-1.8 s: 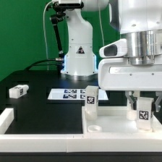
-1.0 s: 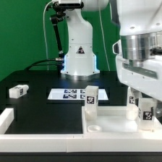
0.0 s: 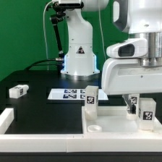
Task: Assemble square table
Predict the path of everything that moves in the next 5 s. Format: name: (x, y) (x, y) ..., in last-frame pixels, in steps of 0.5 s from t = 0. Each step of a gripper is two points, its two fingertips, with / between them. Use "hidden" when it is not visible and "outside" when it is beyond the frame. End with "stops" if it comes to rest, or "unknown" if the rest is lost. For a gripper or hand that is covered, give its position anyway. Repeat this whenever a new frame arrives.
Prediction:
gripper: (135, 113)/outside (141, 112)/(155, 113) (137, 112)/(147, 115) (145, 109)/(148, 114) (143, 109)/(157, 114) (136, 110)/outside (140, 111)/(161, 113) (144, 110)/(155, 113) (147, 111)/(150, 114) (144, 110)/outside (139, 110)/outside

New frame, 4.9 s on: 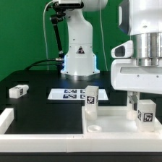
gripper: (140, 110)/outside (135, 112)/outside (130, 113)/(159, 113) (137, 113)/(151, 114) (138, 113)/(149, 115) (139, 112)/(146, 116) (143, 112)/(142, 116) (142, 112)/(138, 114) (141, 108)/(134, 113) (127, 88)/(119, 89) (127, 89)/(119, 91)

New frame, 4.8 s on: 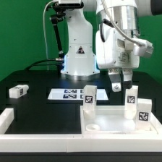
gripper: (127, 88)/(120, 90) (102, 83)/(99, 83) (82, 74)/(87, 72) (56, 76)/(71, 74) (18, 78)/(37, 79) (13, 83)/(35, 85) (6, 87)/(28, 88) (5, 93)/(24, 93) (5, 93)/(24, 93) (0, 91)/(20, 91) (1, 91)/(20, 91)

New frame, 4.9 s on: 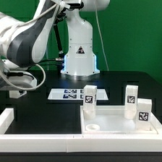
white table leg: (19, 91) (19, 91) (19, 91) (20, 91) (25, 78) (27, 67) (34, 65) (41, 64) (65, 65) (83, 73) (87, 81)
gripper: (1, 91)/(20, 91) (7, 90)/(25, 91) (12, 90)/(22, 90) (13, 90)/(21, 90) (18, 76)/(27, 76) (18, 67)/(27, 67) (25, 54)/(35, 54) (24, 55)/(35, 55) (72, 53)/(85, 54) (78, 55)/(91, 55) (83, 69)/(96, 69)

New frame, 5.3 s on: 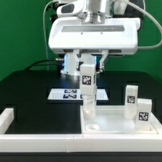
white table leg: (88, 83) (92, 96) (95, 106) (93, 110) (91, 113) (89, 113) (88, 113) stops
gripper: (84, 71)/(97, 71) (88, 84)/(101, 85) (91, 93)/(104, 95) (89, 97)/(102, 99) (85, 98)/(104, 100) (80, 97)/(108, 101) (71, 90)/(101, 92) (73, 92)/(102, 93) (72, 95)/(102, 95) (73, 102)/(99, 103) (80, 102)/(92, 103)

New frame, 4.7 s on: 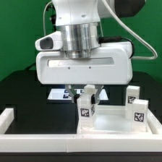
white table leg: (139, 117) (142, 117) (146, 117) stops
white table leg: (87, 113) (88, 113) (93, 114) (94, 114) (94, 115) stops
white square tabletop: (115, 120) (117, 120) (120, 120) stops
gripper: (76, 102)/(95, 103) (82, 102)/(91, 105) (93, 102)/(93, 106) (92, 102)/(102, 110) (82, 104)/(108, 108) (85, 106)/(106, 108) (89, 106)/(99, 109) (95, 106)/(95, 110) (91, 106)/(105, 112) (83, 108)/(110, 110) (88, 109)/(105, 110)

